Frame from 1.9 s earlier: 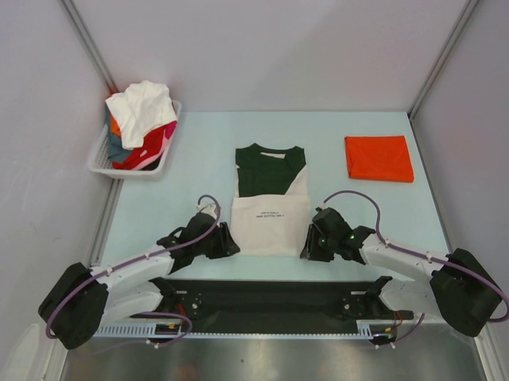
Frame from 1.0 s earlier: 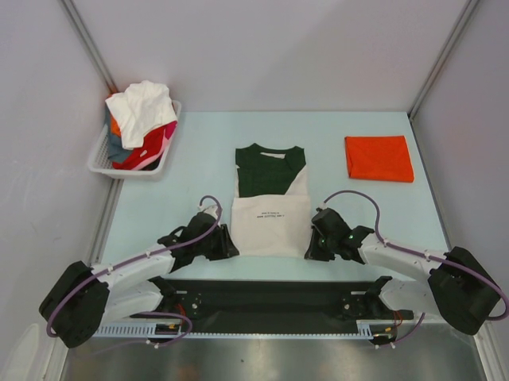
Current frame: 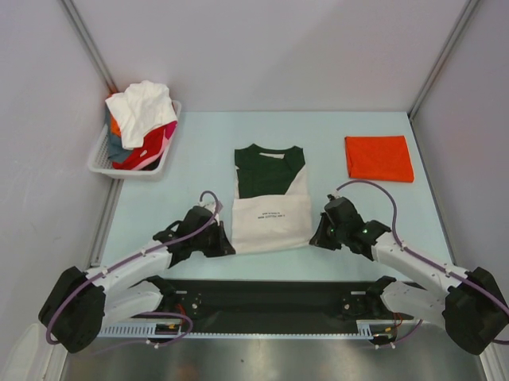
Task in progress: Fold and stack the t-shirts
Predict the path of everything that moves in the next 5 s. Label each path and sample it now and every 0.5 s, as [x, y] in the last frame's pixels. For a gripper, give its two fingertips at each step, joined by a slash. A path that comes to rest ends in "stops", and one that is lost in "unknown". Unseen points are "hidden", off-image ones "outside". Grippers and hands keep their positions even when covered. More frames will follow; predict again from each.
green and white t-shirt: [271, 199] [271, 194] [272, 190] [272, 191] [273, 194] [272, 190] [272, 185] [272, 181] [273, 178] stops
robot's left gripper: [234, 251]/[234, 251] [235, 238]/[235, 238] [240, 222]/[240, 222] [238, 220]/[238, 220] [233, 237]/[233, 237] [235, 221]/[235, 221] [235, 188]/[235, 188] [237, 164]/[237, 164] [238, 149]/[238, 149] [231, 149]/[242, 141] [221, 165]/[238, 156]
robot's right gripper: [312, 242]/[312, 242] [314, 230]/[314, 230] [317, 217]/[317, 217] [316, 214]/[316, 214] [314, 228]/[314, 228] [315, 217]/[315, 217] [312, 185]/[312, 185] [306, 162]/[306, 162] [303, 150]/[303, 150] [296, 142]/[308, 149] [299, 159]/[311, 164]

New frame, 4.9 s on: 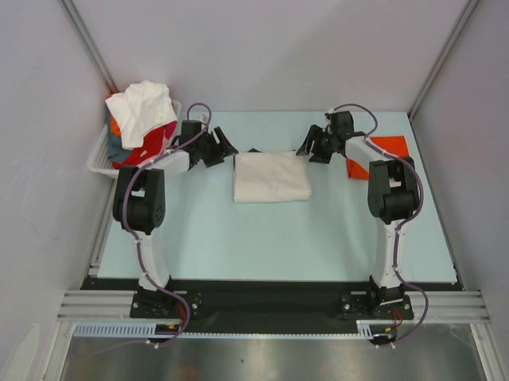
green and white t-shirt: [272, 177] [272, 177] [272, 177] [272, 177] [272, 177] [272, 177] [272, 177] [273, 176] [290, 167] [347, 152] [379, 155]
robot's left gripper: [224, 160]/[237, 152] [219, 161]/[238, 153] [220, 158]/[240, 152] [219, 158]/[239, 151] [225, 165]/[242, 160] [233, 160]/[245, 155] [241, 158]/[244, 157] [245, 156]/[245, 156] [262, 141]/[262, 141] [317, 133]/[317, 133] [358, 137]/[358, 137]
robot's right gripper: [298, 154]/[310, 160] [300, 159]/[318, 167] [301, 161]/[319, 168] [300, 157]/[315, 163] [296, 153]/[306, 159] [295, 152]/[303, 156] [295, 154]/[297, 155] [299, 154]/[299, 154] [317, 142]/[317, 142] [384, 126]/[384, 126] [425, 135]/[425, 135]

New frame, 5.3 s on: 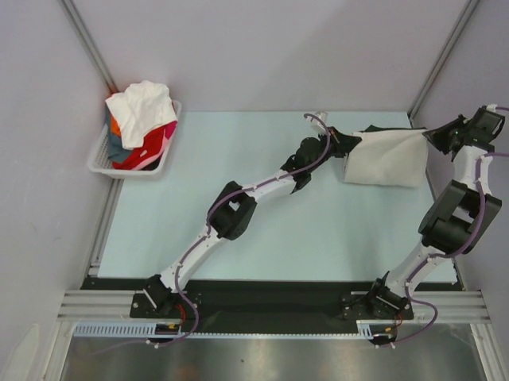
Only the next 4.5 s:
robot's left gripper: [360, 138]/[360, 138] [348, 135]/[351, 134] [307, 125]/[323, 118] [265, 127]/[281, 121] [247, 147]/[262, 142] [246, 155]/[262, 150] [245, 158]/[262, 153] [237, 163]/[256, 159] [215, 178]/[238, 175] [205, 211]/[227, 211]
robot's right gripper: [427, 135]/[427, 135] [417, 130]/[417, 130] [403, 118]/[416, 134] [372, 130]/[373, 133] [346, 150]/[346, 150] [349, 160]/[349, 160] [372, 157]/[372, 157] [367, 152]/[367, 152] [323, 146]/[323, 146] [310, 194]/[335, 195]

